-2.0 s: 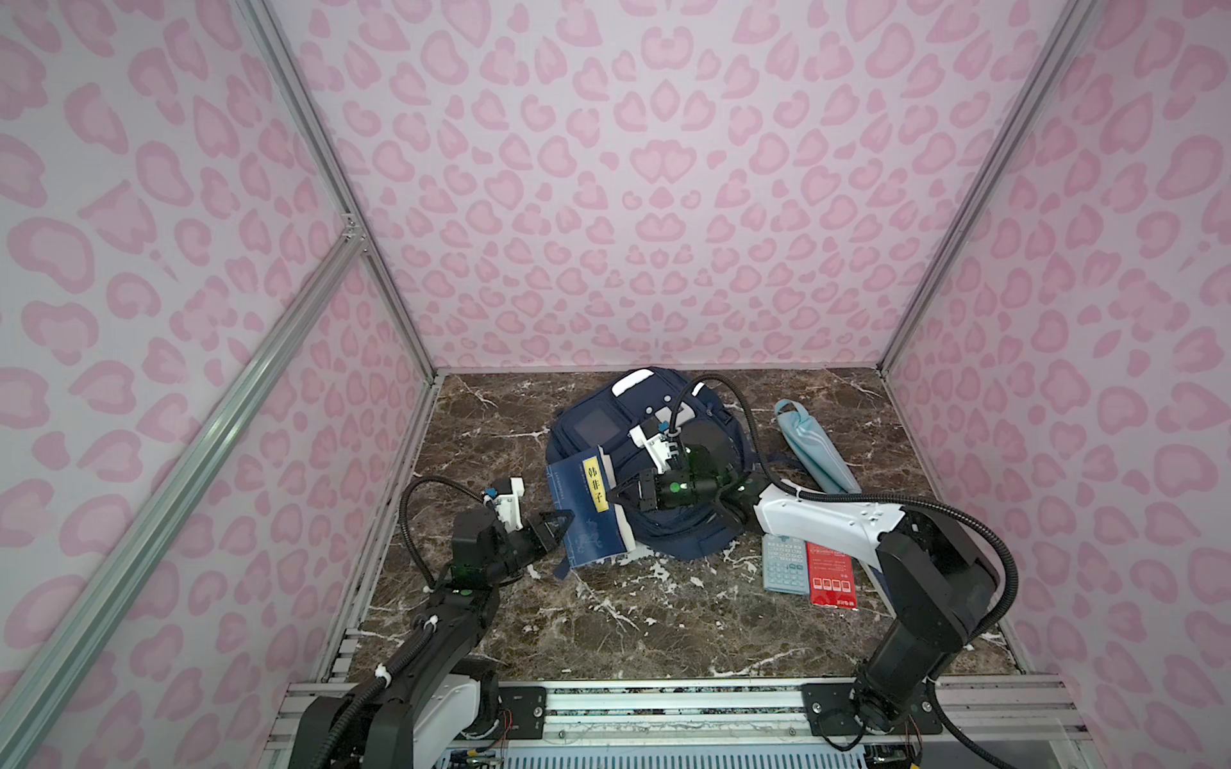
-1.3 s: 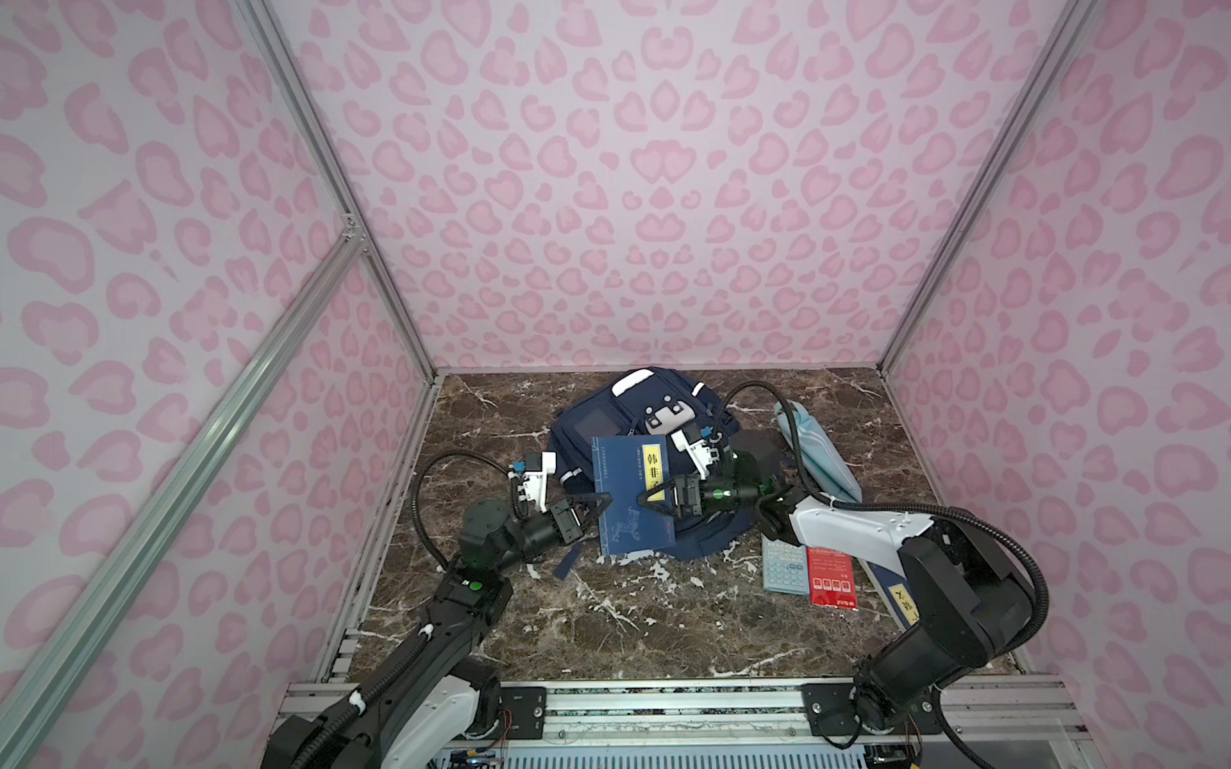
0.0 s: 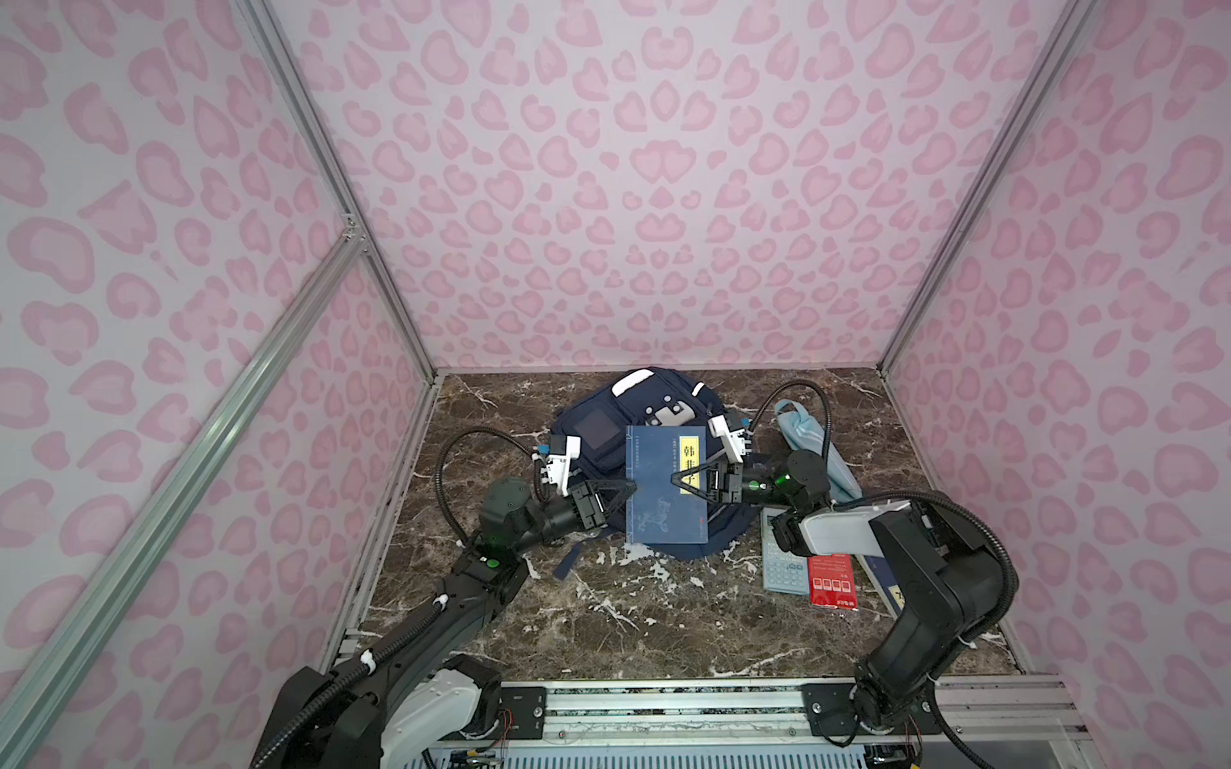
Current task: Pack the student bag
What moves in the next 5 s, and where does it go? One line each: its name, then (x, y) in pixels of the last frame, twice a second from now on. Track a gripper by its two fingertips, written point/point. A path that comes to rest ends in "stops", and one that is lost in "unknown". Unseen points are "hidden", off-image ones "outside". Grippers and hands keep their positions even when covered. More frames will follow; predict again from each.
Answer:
navy backpack: (648, 463) (648, 463) (649, 463) (652, 466) (658, 477) (659, 481) (659, 484) (660, 486) (657, 486) (644, 482) (632, 477)
blue book with yellow label: (665, 484) (744, 476) (782, 489) (777, 507) (723, 488) hidden hidden hidden hidden hidden hidden
left gripper: (635, 484)/(633, 496) (672, 489)/(666, 510) (696, 487)/(688, 508) (701, 477)/(694, 492) (673, 456)/(671, 467) (671, 456)/(669, 468) (669, 457)/(667, 469) (666, 458)/(664, 469) (662, 473)/(660, 484) (659, 489)/(656, 502) (671, 493)/(667, 514)
right gripper: (673, 475)/(677, 484) (751, 471)/(755, 482) (789, 486)/(792, 497) (783, 502)/(786, 513) (729, 479)/(732, 490) (719, 480)/(721, 491) (710, 480)/(709, 492) (704, 482)/(702, 495) (708, 492)/(711, 514) (729, 502)/(735, 528) (821, 507)/(816, 531)

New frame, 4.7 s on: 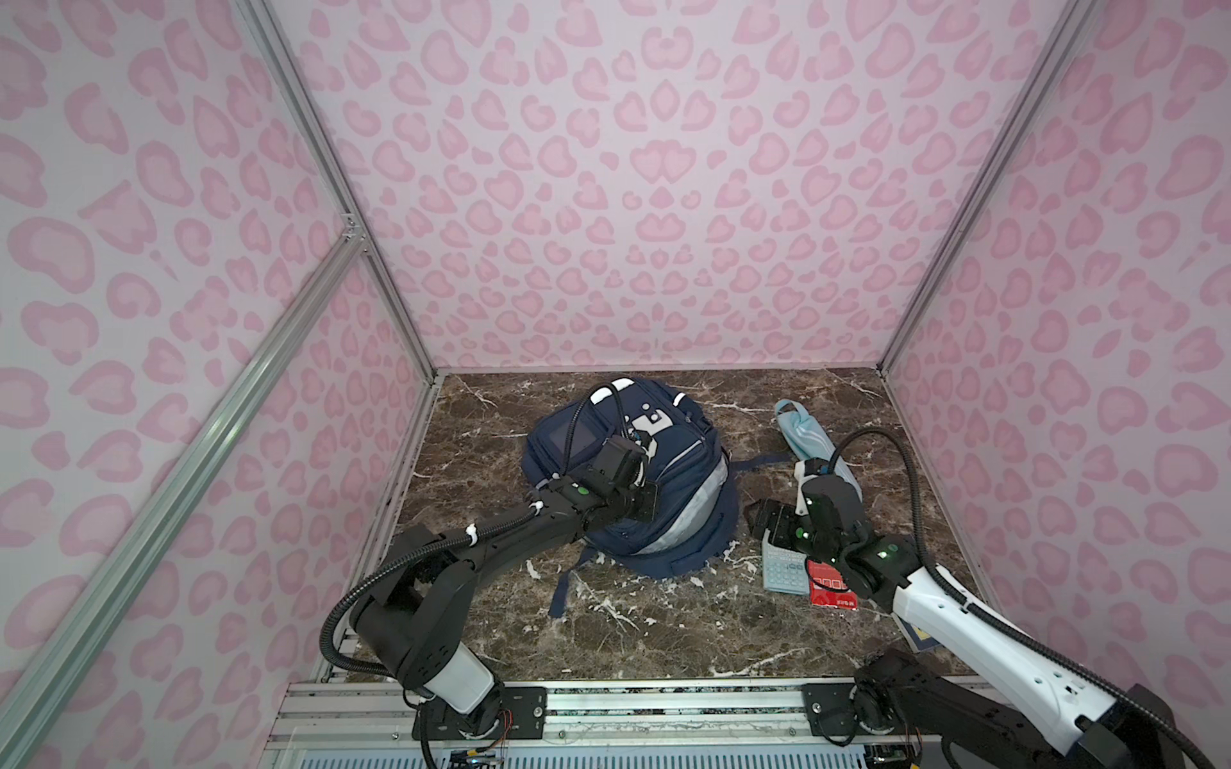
blue book with yellow label: (914, 592) (914, 592) (912, 590) (910, 589) (902, 575) (891, 551) (893, 540) stops
left gripper: (658, 496)/(654, 509) (679, 490)/(675, 517) (692, 490)/(689, 519) (701, 487)/(697, 516) (702, 488)/(698, 517) (703, 484)/(699, 515) (724, 483)/(718, 514) (752, 487)/(743, 518) (769, 490)/(760, 521) (779, 500)/(767, 529) (781, 498)/(769, 527)
right gripper: (748, 506)/(752, 531) (869, 508)/(858, 531) (900, 559)/(908, 592) (906, 573)/(915, 604) (892, 570)/(901, 598) (860, 550)/(870, 576) (857, 525)/(864, 549) (871, 498)/(877, 522) (875, 473)/(881, 500) (896, 473)/(891, 492) (900, 481)/(894, 500)

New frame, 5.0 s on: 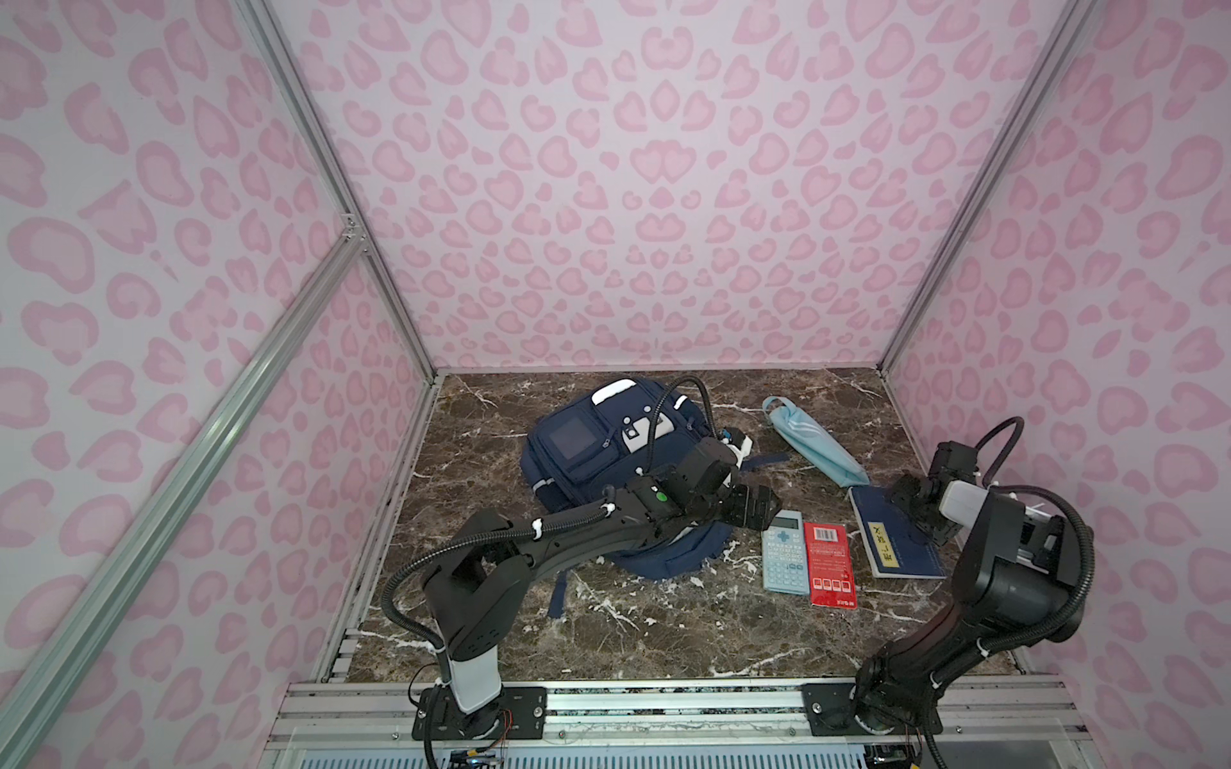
blue book with yellow label: (894, 531) (881, 538) (859, 541) (846, 538) (846, 538) (843, 531) (833, 513) (802, 452) (750, 461) stops
light blue calculator: (785, 550) (776, 550) (758, 550) stops
flat red box: (829, 565) (822, 568) (799, 569) (789, 569) stops
left gripper: (781, 498)/(769, 527) (803, 478)/(794, 508) (822, 488)/(814, 517) (823, 500)/(818, 524) (825, 500)/(818, 521) (827, 495)/(820, 511) (821, 473)/(816, 488) (777, 419)/(773, 431) (739, 431)/(735, 440) (727, 431)/(723, 442) (700, 438)/(696, 467)
right gripper: (900, 481)/(894, 500) (890, 506)/(889, 529) (877, 510)/(878, 533) (870, 501)/(870, 524) (866, 498)/(866, 519) (870, 497)/(868, 519) (877, 496)/(877, 517) (823, 425)/(839, 463) (764, 438)/(781, 469) (756, 452)/(767, 467) (766, 454)/(771, 465)

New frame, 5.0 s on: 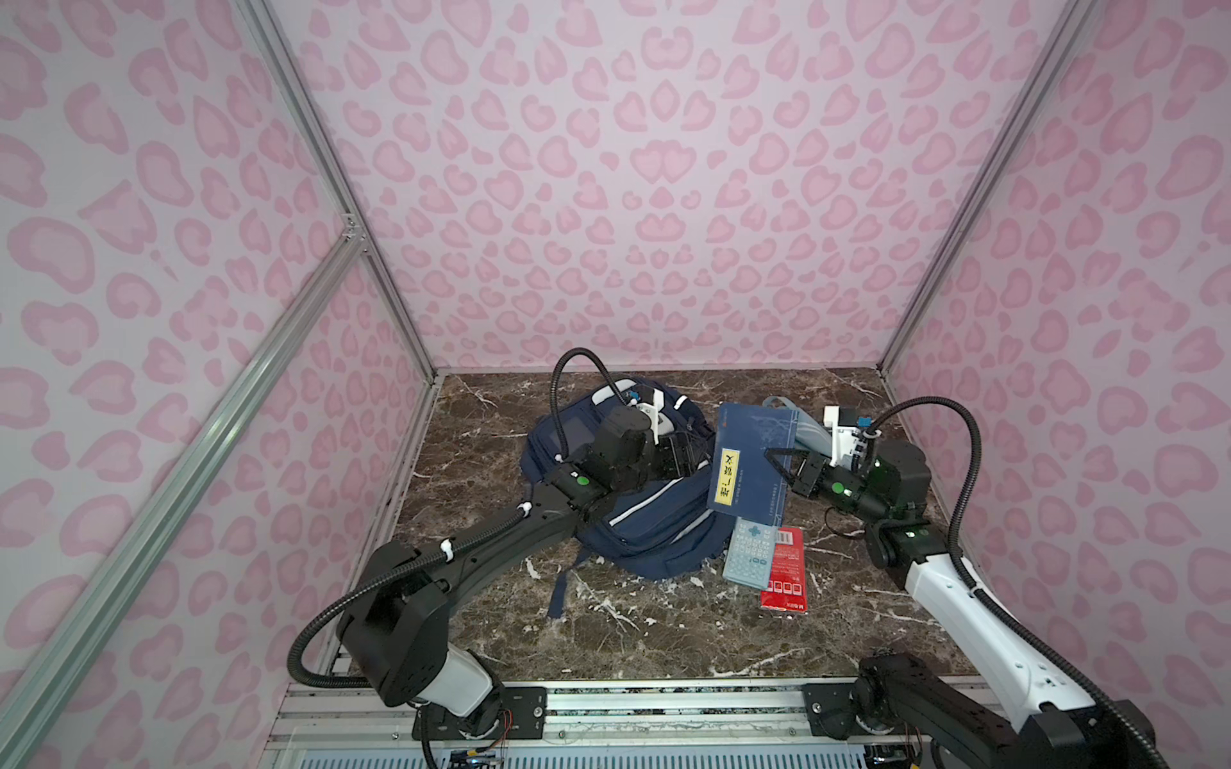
blue book with yellow label: (752, 461) (773, 463) (762, 475) (712, 496) (680, 480) hidden hidden hidden hidden hidden hidden
left gripper: (700, 438)/(696, 467) (689, 509)/(677, 531) (696, 488)/(689, 500) (642, 444)/(640, 456) (640, 440)/(638, 452) (639, 439)/(637, 451) (639, 445)/(637, 456) (636, 451)/(634, 463) (635, 457)/(634, 469) (642, 456)/(640, 470) (652, 467)/(649, 491)
right gripper: (766, 454)/(771, 465) (785, 456)/(791, 467) (775, 465)/(779, 477) (727, 486)/(731, 498) (686, 466)/(688, 477) (660, 466)/(661, 477) (655, 472)/(654, 486) (654, 479)/(652, 500) (666, 477)/(666, 502) (678, 491)/(689, 516) (690, 527)/(698, 552)

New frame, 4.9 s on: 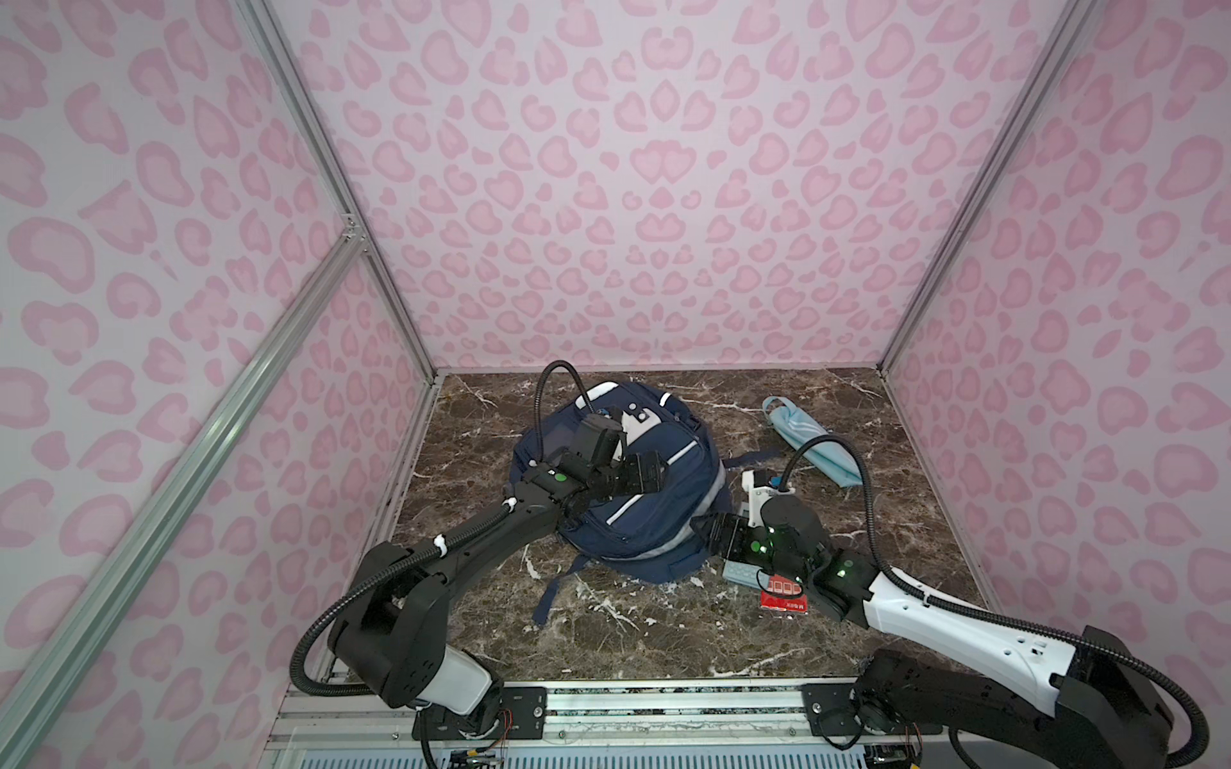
left gripper: (665, 461)/(662, 486) (565, 504)/(568, 520) (557, 504)/(561, 517) (561, 505)/(565, 517) (565, 517)/(569, 527) (566, 522)/(569, 532) (556, 521)/(559, 531) (550, 504)/(554, 515) (548, 498)/(552, 509) (556, 528)/(560, 538) (562, 548)/(566, 557)
right gripper: (694, 521)/(702, 546) (664, 568)/(670, 592) (675, 542)/(679, 561) (639, 586)/(651, 612) (588, 557)/(595, 579) (581, 557)/(585, 576) (619, 568)/(623, 582) (624, 563)/(628, 577) (616, 557)/(620, 572) (589, 556)/(593, 570) (603, 559)/(607, 573)

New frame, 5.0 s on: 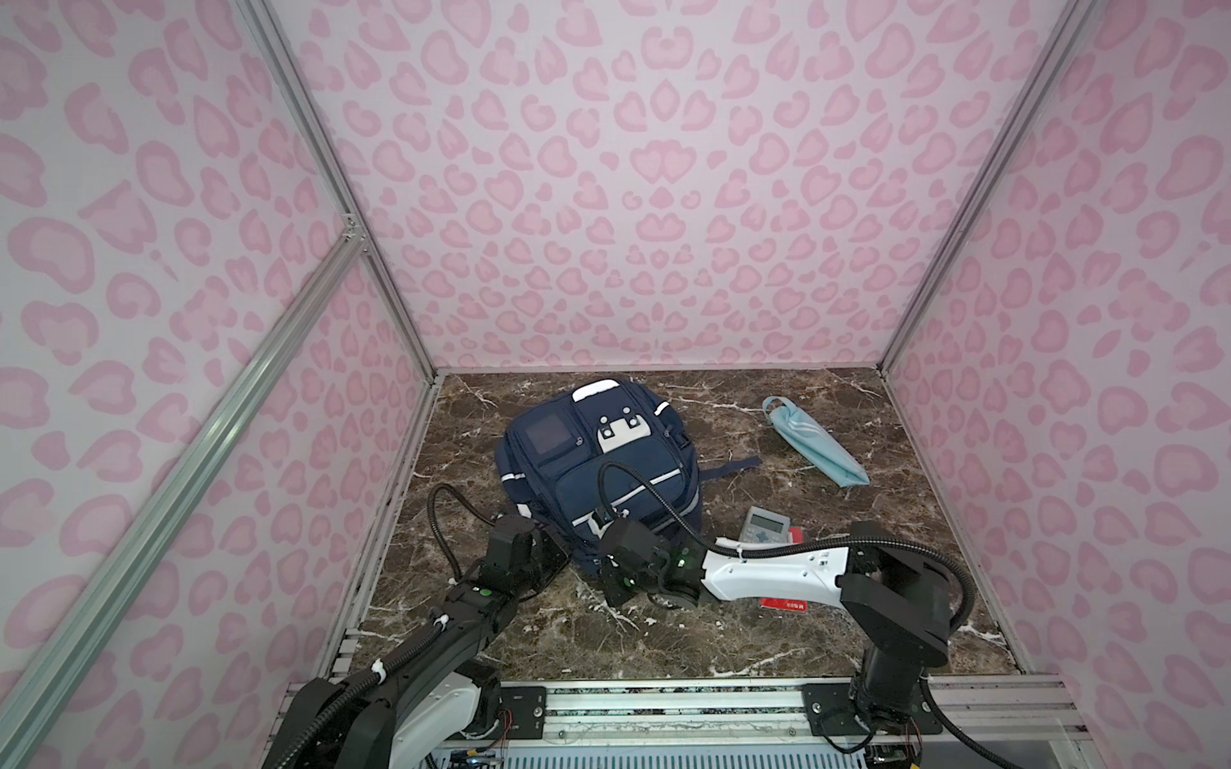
left gripper: (562, 548)/(566, 558) (563, 546)/(567, 556) (553, 511)/(557, 520) (562, 531)/(566, 542) (561, 542)/(565, 553) (556, 548)/(560, 558) (560, 549)/(564, 558) (569, 547)/(573, 557) stops
right gripper: (598, 561)/(602, 575) (670, 529)/(674, 543) (632, 549)/(636, 563) (586, 553)/(589, 566) (617, 538)/(621, 552) (667, 522)/(671, 535) (668, 526)/(672, 540) (636, 545)/(640, 558) (630, 547)/(634, 561) (663, 525)/(667, 540) (662, 476)/(669, 494)

